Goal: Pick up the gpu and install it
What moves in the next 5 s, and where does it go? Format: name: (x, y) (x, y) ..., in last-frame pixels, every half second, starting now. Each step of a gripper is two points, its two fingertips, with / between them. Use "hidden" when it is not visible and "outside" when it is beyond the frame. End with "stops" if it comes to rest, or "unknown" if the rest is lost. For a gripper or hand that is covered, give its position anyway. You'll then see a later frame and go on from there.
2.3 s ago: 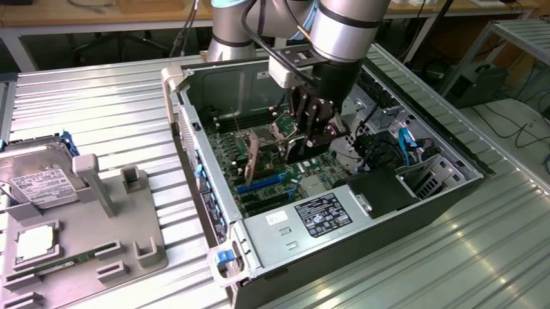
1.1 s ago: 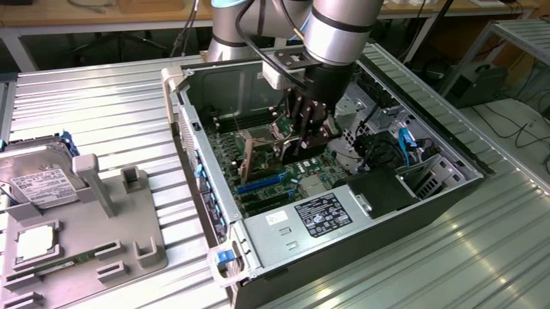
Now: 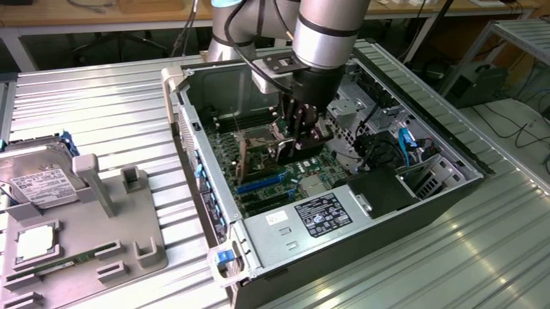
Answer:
graphics card: (281, 157) (277, 159) (276, 160) (274, 161) (273, 162) (271, 163) (270, 164) (268, 166) stops
gripper: (292, 146)/(296, 153) (285, 148)/(290, 155) (285, 150)/(290, 157) (282, 151)/(286, 158) (281, 152)/(286, 159) (279, 153)/(283, 160) (277, 155)/(281, 162) (275, 157)/(280, 164) (272, 159)/(276, 166) stops

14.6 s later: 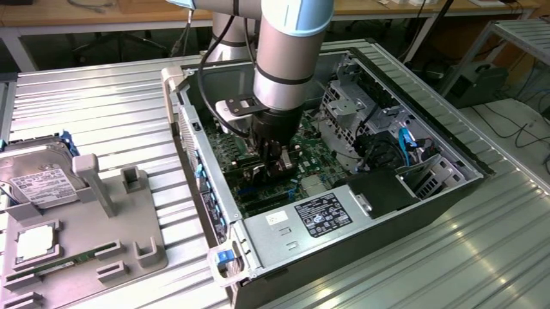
gripper: (262, 172)/(266, 179) (262, 172)/(266, 179) (262, 172)/(266, 179) (261, 168)/(268, 180) (263, 161)/(270, 173) (265, 153)/(272, 166) (266, 152)/(272, 164) (268, 156)/(270, 160) stops

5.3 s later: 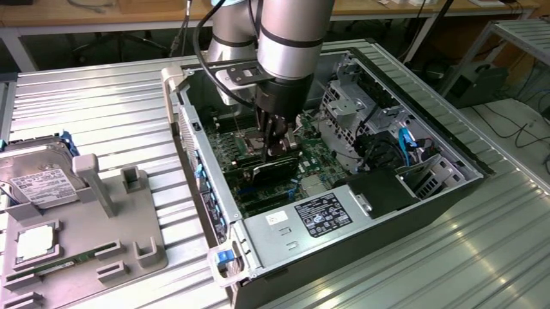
gripper: (268, 157)/(269, 159) (261, 159)/(262, 161) (252, 162)/(253, 163) (249, 163)/(250, 164) (244, 164)/(245, 166) stops

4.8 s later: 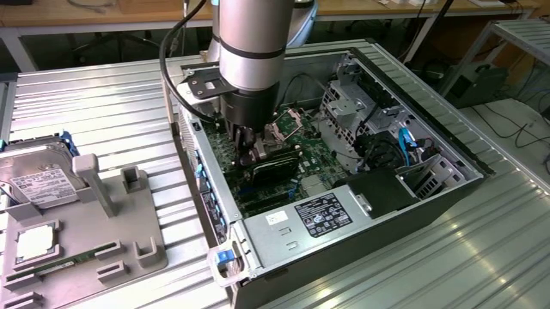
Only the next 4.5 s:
gripper: (242, 167)/(243, 167) (242, 169)/(242, 169) (242, 171)/(242, 171) (242, 170)/(242, 170) (242, 169)/(242, 170) (243, 167)/(243, 167) (244, 163)/(244, 164) (241, 165)/(241, 165) (233, 168)/(233, 168) (230, 167)/(231, 167)

